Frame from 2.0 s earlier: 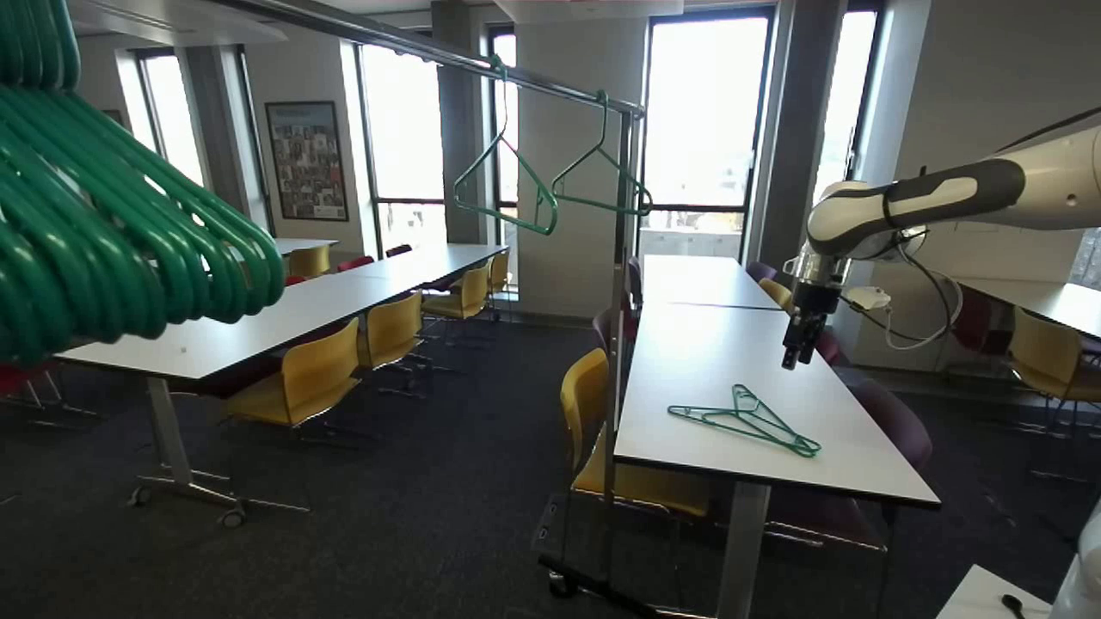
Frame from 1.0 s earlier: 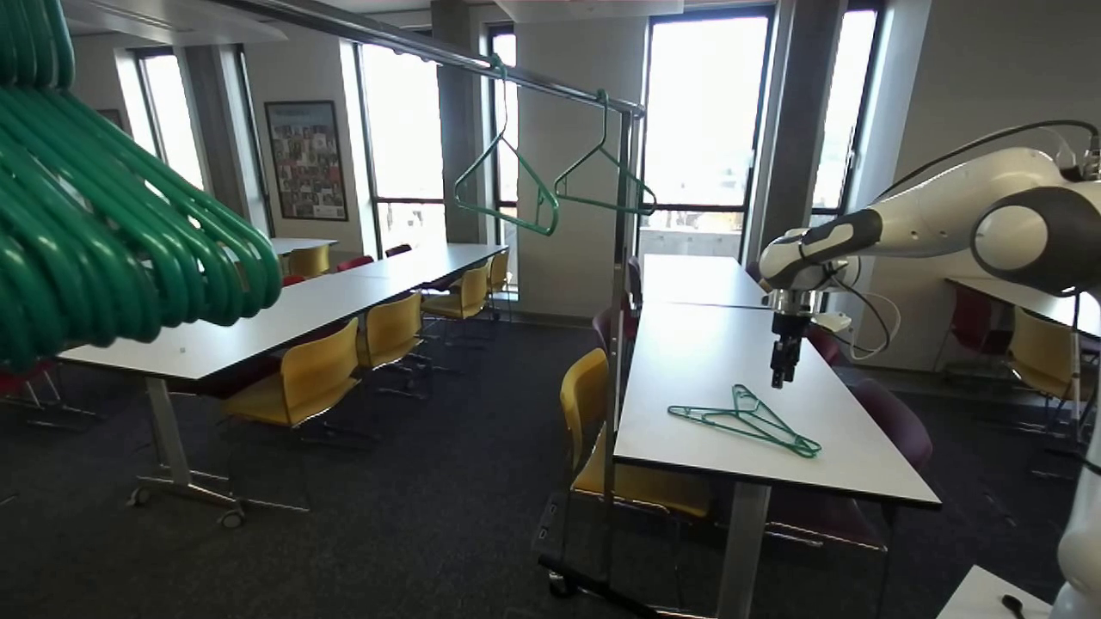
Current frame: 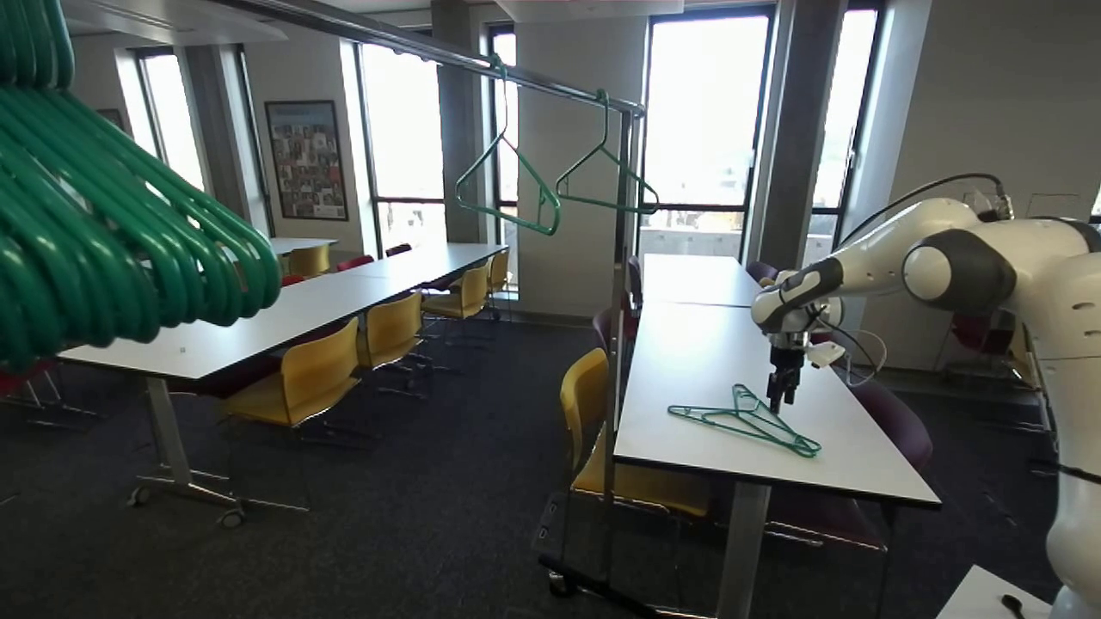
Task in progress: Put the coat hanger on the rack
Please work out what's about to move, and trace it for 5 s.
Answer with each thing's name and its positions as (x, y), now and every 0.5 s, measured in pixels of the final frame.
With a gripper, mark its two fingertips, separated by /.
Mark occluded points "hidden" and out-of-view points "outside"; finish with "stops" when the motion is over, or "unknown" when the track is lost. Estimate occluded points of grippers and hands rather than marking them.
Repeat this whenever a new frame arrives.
gripper: (789, 402)/(775, 413) (795, 410)/(781, 425) (793, 410)/(779, 425) (795, 421)/(782, 436) (799, 426)/(793, 442) (798, 435)/(794, 451) (802, 445)/(798, 461) (808, 448)/(804, 462) (808, 451)/(807, 456) stops

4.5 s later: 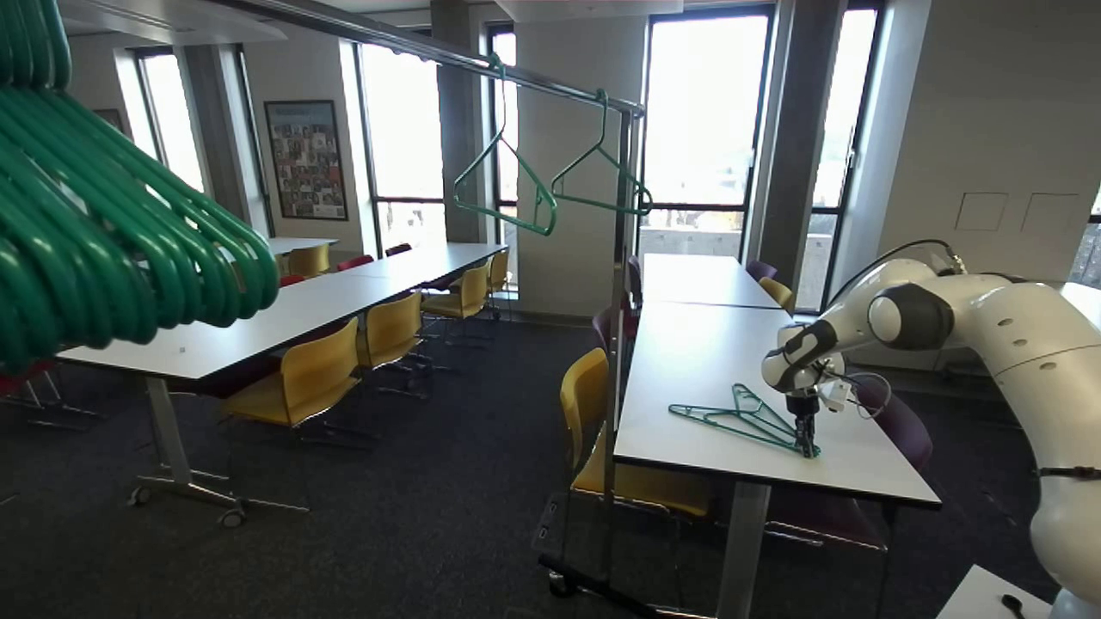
green plastic coat hanger: (747, 421) (751, 420) (752, 420) (752, 420) (751, 420) (750, 420) (750, 420) (750, 416) (750, 405) (750, 394) (741, 370)
gripper: (810, 451)/(809, 456) (811, 452)/(810, 454) (811, 452)/(810, 454) (811, 447)/(807, 456) (809, 450)/(808, 452) (810, 449)/(808, 454) (809, 450)/(808, 452) (809, 450)/(808, 452) (806, 443)/(805, 445) (813, 425)/(812, 427) (812, 406)/(812, 408)

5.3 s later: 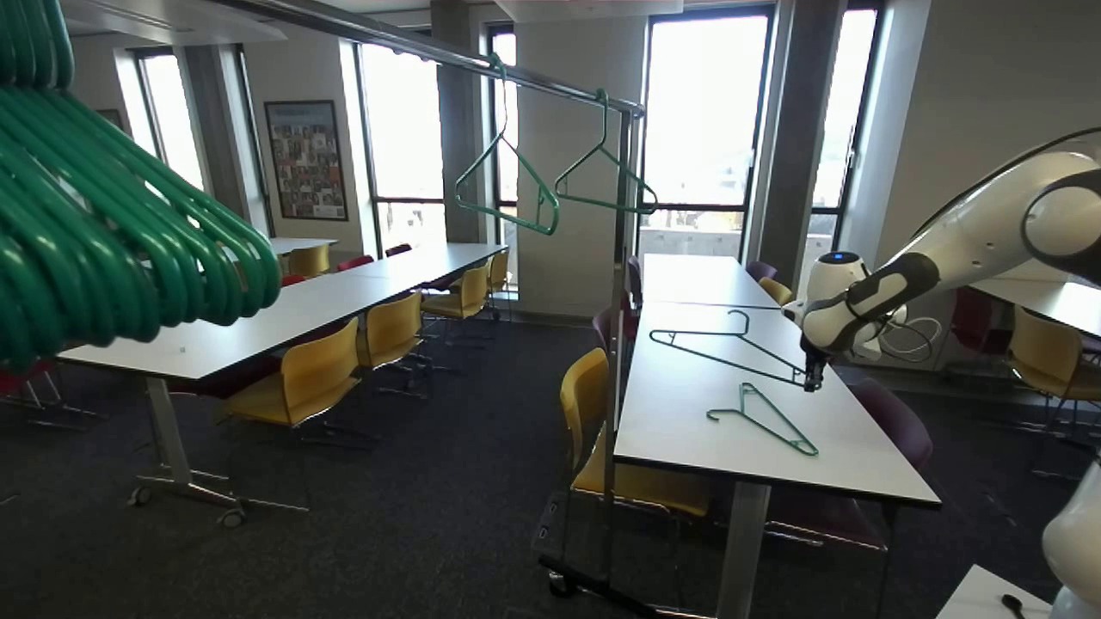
green plastic coat hanger: (731, 349) (721, 321) (704, 285) (686, 254) (684, 241) (683, 250) (675, 243) (670, 225) (670, 212) (668, 199) (657, 179)
gripper: (808, 386)/(808, 389) (810, 365)/(810, 368) (788, 338)/(787, 342) (764, 314)/(763, 318) (764, 295)/(762, 299) (775, 305)/(774, 309) (757, 300)/(756, 303) (751, 279)/(750, 283) (750, 272)/(748, 276) (749, 266)/(747, 270) (742, 229)/(741, 233)

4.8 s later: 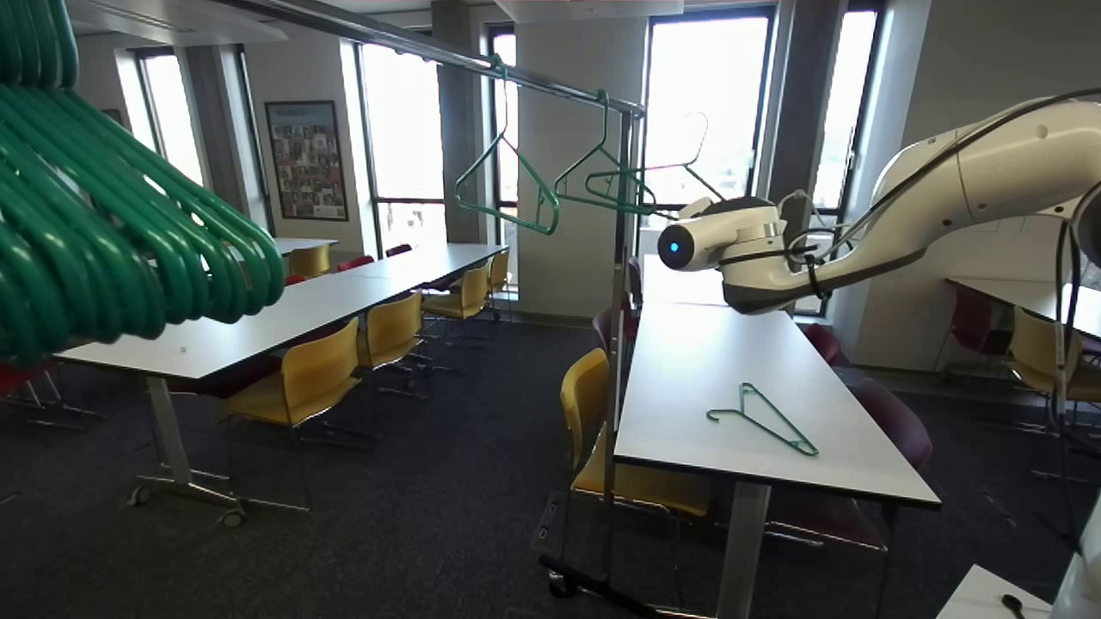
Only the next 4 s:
green plastic coat hanger: (662, 177) (649, 182) (637, 177) (625, 171) (616, 169) stops
gripper: (743, 240)/(742, 243) (741, 222)/(741, 226) (736, 186)/(736, 190) (731, 159)/(731, 163) (722, 169)/(723, 173) (716, 172)/(718, 183) (707, 179)/(702, 214) (696, 238)/(682, 272) (697, 320)/(680, 343)

